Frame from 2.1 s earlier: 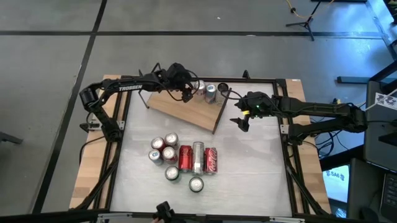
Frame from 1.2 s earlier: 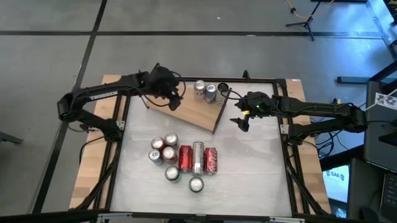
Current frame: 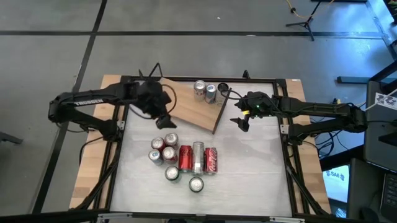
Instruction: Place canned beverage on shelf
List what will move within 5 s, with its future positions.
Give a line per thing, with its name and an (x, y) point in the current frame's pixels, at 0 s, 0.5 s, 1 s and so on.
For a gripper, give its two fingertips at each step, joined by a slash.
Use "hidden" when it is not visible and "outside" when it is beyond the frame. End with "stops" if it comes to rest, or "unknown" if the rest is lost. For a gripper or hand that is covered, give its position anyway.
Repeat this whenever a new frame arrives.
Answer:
robot's left gripper: (171, 118)/(176, 127) (156, 144)/(165, 152) (150, 149)/(161, 158) (151, 151)/(162, 162) (152, 151)/(163, 161) (151, 144)/(159, 156) (151, 144)/(156, 159) (147, 142)/(152, 158) (150, 145)/(153, 161) (150, 146)/(153, 163) (150, 149)/(152, 162)

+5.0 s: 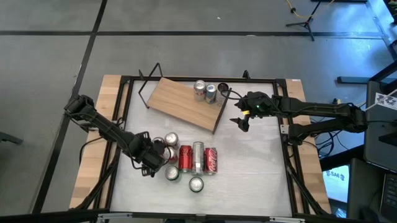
slim blue and silver can: hidden hidden hidden (170, 149) (184, 122) (196, 102) (198, 98) stops
robot's left gripper: (150, 149)/(152, 162) (148, 154)/(150, 163) (149, 154)/(152, 163) (160, 138)/(163, 146) (177, 110)/(180, 119) (187, 97)/(189, 105) (189, 95)/(189, 104) (190, 95)/(191, 104) (194, 92)/(195, 102) stops

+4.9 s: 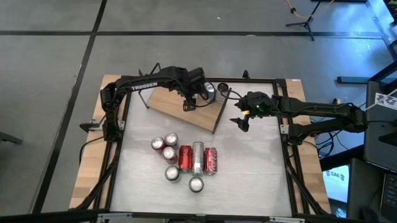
slim blue and silver can: (197, 97) (197, 97) (198, 98) (197, 98) (197, 99) (197, 100) (199, 100) (202, 101) stops
robot's left gripper: (192, 91)/(194, 101) (192, 91)/(194, 101) (193, 93)/(195, 103) (193, 90)/(195, 104) (192, 91)/(194, 104) (193, 92)/(194, 106) (194, 94)/(196, 104) (201, 95)/(202, 103) (204, 93)/(205, 101) stops

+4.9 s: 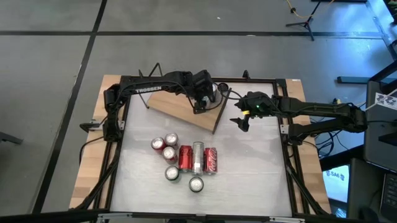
robot's left gripper: (205, 92)/(206, 103) (206, 93)/(207, 104) (206, 93)/(207, 104) (206, 92)/(207, 106) (202, 87)/(203, 102) (205, 113)/(208, 128) (192, 156)/(199, 171) (160, 171)/(176, 176) (162, 174)/(179, 173) (166, 171)/(183, 168) (164, 173)/(181, 170)

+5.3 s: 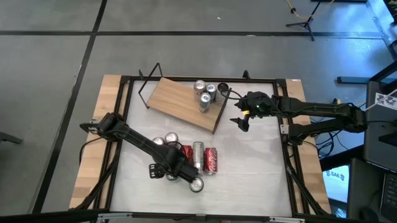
red soda can: (185, 159) (185, 159) (186, 158) (187, 158) (187, 158) (190, 158) (197, 158) (205, 157) (210, 157) stops
tall silver can: (198, 158) (198, 158) (198, 158) (199, 158) (200, 158) (202, 158) (209, 159) (218, 159) (223, 159) stops
red Coca-Cola can with white lettering: (211, 160) (211, 160) (211, 160) (212, 160) (212, 160) (215, 161) (222, 161) (232, 161) (239, 161) stops
robot's left gripper: (165, 173)/(182, 170) (164, 173)/(180, 171) (165, 174)/(180, 172) (166, 173)/(178, 172) (168, 167)/(177, 176) (176, 166)/(177, 178) (187, 168)/(182, 180) stops
robot's right gripper: (230, 119)/(235, 106) (230, 119)/(235, 106) (230, 119)/(235, 106) (230, 119)/(235, 106) (230, 119)/(235, 106) (230, 119)/(234, 105) (230, 119)/(234, 105) (237, 131)/(241, 118) (246, 149)/(249, 134) (249, 158)/(253, 143) (248, 159)/(252, 144)

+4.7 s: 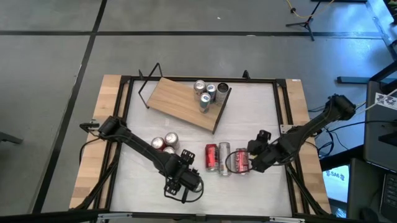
red soda can: (212, 157) (210, 157) (206, 157) (201, 157) (195, 157) (195, 157) (194, 157) (194, 157) hidden hidden hidden
tall silver can: (225, 159) (222, 159) (219, 159) (214, 159) (209, 159) (208, 159) (207, 159) (206, 159) (205, 159) (202, 159) (199, 159)
red Coca-Cola can with white lettering: (242, 161) (240, 161) (235, 161) (229, 161) (224, 161) (222, 161) (220, 161) (219, 161) (218, 161) (215, 161) (213, 161)
robot's left gripper: (188, 165)/(180, 181) (185, 164)/(178, 181) (181, 164)/(180, 181) (182, 164)/(183, 182) (182, 163)/(184, 181) (184, 164)/(185, 181) (183, 165)/(184, 181) (182, 167)/(182, 180) (185, 154)/(185, 167) (194, 130)/(193, 143) (194, 107)/(193, 119)

